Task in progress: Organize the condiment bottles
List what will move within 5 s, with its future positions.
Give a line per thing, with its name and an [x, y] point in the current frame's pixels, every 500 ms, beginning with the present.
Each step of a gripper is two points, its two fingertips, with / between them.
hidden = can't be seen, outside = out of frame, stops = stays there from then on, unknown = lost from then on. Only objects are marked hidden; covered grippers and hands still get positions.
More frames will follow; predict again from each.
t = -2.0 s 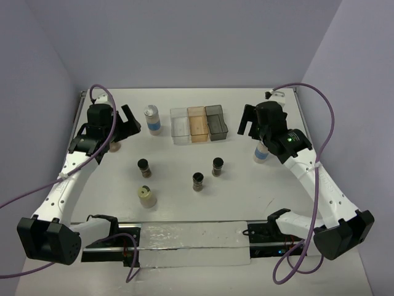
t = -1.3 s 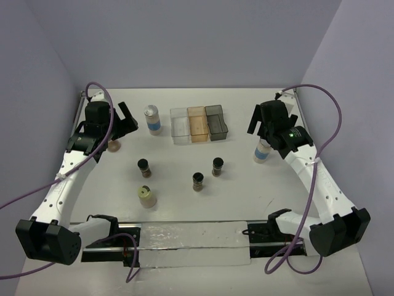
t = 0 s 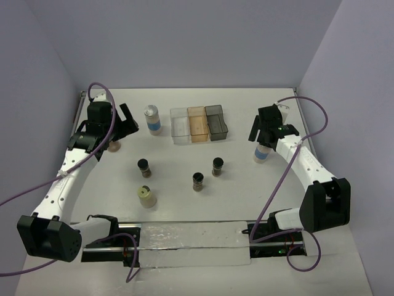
tall blue-label bottle with silver cap: [262, 151] [262, 150] [263, 141] [235, 102] [220, 102] [214, 107] stops
robot's left gripper: [117, 133]/[137, 124] [117, 133]/[137, 124] [118, 133]/[137, 125] [116, 131]/[136, 123] [114, 130]/[135, 122] [114, 130]/[134, 122] [114, 131]/[135, 123] [114, 131]/[135, 124] [114, 132]/[135, 124] [124, 115]/[145, 109] [140, 107]/[160, 103]
robot's right gripper: [256, 139]/[277, 145] [259, 140]/[274, 144] [260, 133]/[275, 138] [230, 91]/[245, 93] [212, 92]/[227, 93] [209, 97]/[222, 97] [209, 99]/[222, 100] [206, 99]/[224, 100] [205, 87]/[225, 88] [195, 94]/[217, 92] [216, 91]/[240, 92]

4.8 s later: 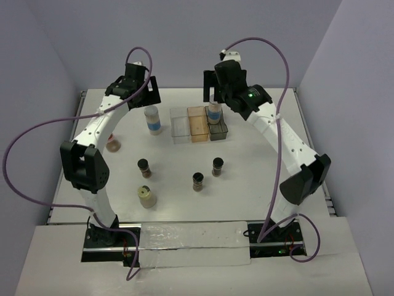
tall blue-label bottle with silver cap: [153, 120] [153, 120] [153, 120] [153, 120] [154, 122] [185, 107] [210, 109] [216, 115] [216, 119] [217, 122] [217, 122]
robot's left gripper: [137, 105]/[157, 101] [139, 111]/[159, 107] [140, 113]/[158, 110] [145, 117]/[158, 115] [146, 117]/[159, 116] [181, 94]/[195, 95] [206, 99]/[220, 102] [211, 100]/[224, 103] [210, 110]/[222, 113] [211, 115]/[223, 118] [208, 114]/[227, 119]
robot's right gripper: [208, 93]/[231, 92] [217, 94]/[241, 94] [217, 94]/[241, 94] [217, 94]/[241, 94] [218, 95]/[242, 96] [241, 94]/[265, 100] [274, 99]/[296, 112] [273, 104]/[294, 116] [272, 106]/[293, 118] stops

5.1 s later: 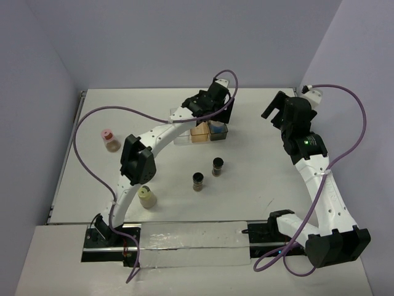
pink-capped spice bottle: [111, 141] [111, 141] [111, 141] [111, 141] [111, 141] [111, 141] [123, 126] [153, 109] [177, 109] [179, 113] [180, 118]
robot's left gripper: [206, 112]/[225, 117] [142, 111]/[165, 107] [96, 137]/[113, 125] [99, 142]/[113, 131] [100, 142]/[111, 131] [102, 141]/[112, 132] [105, 139]/[114, 132] [152, 96]/[163, 93] [170, 104]/[181, 103] [173, 108]/[184, 108] [171, 115]/[187, 114]
robot's right gripper: [269, 108]/[290, 120] [265, 108]/[286, 119] [261, 110]/[281, 120] [260, 110]/[280, 120] stops

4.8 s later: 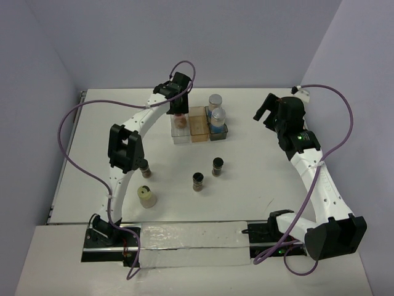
yellow-capped spice bottle: [147, 197] [147, 197] [147, 197] [147, 197] [147, 197] [147, 197] [148, 195] [160, 171] [176, 131] [179, 122] [180, 127]
robot's left gripper: [174, 114]/[184, 113] [169, 113]/[188, 112] [138, 127]/[160, 122] [137, 178]/[159, 172] [135, 196]/[155, 189] [137, 197]/[153, 191] [140, 195]/[152, 191] [155, 167]/[167, 164] [168, 123]/[179, 122] [175, 119]/[186, 119] [174, 125]/[185, 124]
robot's right gripper: [258, 111]/[278, 122] [258, 112]/[278, 122] [257, 110]/[277, 121] [252, 111]/[272, 121] [250, 112]/[270, 121] [248, 113]/[268, 122] [247, 113]/[268, 122] [248, 113]/[268, 122] [250, 113]/[271, 122] [251, 113]/[272, 123] [232, 121]/[253, 125]

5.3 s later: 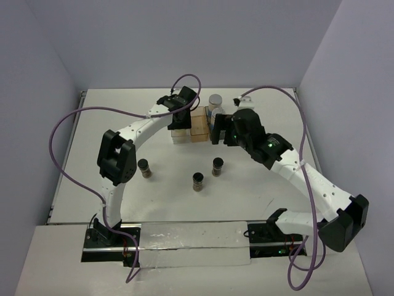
small black-capped spice jar: [217, 166] [217, 166] [217, 166] [217, 166] [217, 164] [198, 126] [194, 108] [195, 110] [197, 114] stops
robot's left gripper: [174, 129]/[185, 128] [166, 125]/[186, 123] [134, 111]/[156, 104] [129, 119]/[151, 113] [128, 123]/[149, 117] [109, 130]/[131, 122] [92, 132]/[114, 123] stops
robot's right gripper: [212, 134]/[233, 134] [209, 156]/[228, 154] [210, 163]/[226, 161] [212, 163]/[224, 162] [214, 162]/[225, 160] [195, 118]/[206, 117] [189, 103]/[199, 102] [194, 101]/[204, 101] [193, 110]/[203, 109] stops

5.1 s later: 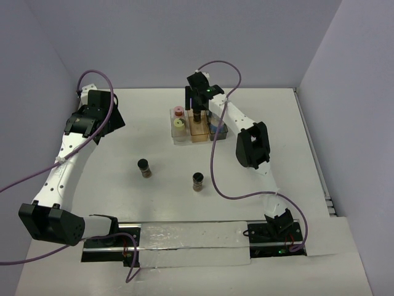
small black-capped spice jar: [198, 182] [198, 182] [198, 182] [198, 182] [198, 182] [198, 182] [198, 182] [198, 173] [194, 133] [196, 116] [198, 118]
robot's left gripper: [94, 132]/[115, 123] [94, 132]/[115, 123] [93, 134]/[114, 124] [92, 137]/[113, 127] [94, 139]/[115, 129] stops
robot's right gripper: [190, 109]/[205, 108] [184, 108]/[202, 108] [174, 105]/[194, 102] [187, 154]/[207, 149] [187, 174]/[206, 168] [188, 178]/[203, 172] [190, 178]/[203, 175] [194, 175]/[204, 172] [188, 123]/[199, 122] [190, 109]/[200, 108] [193, 115]/[202, 114]

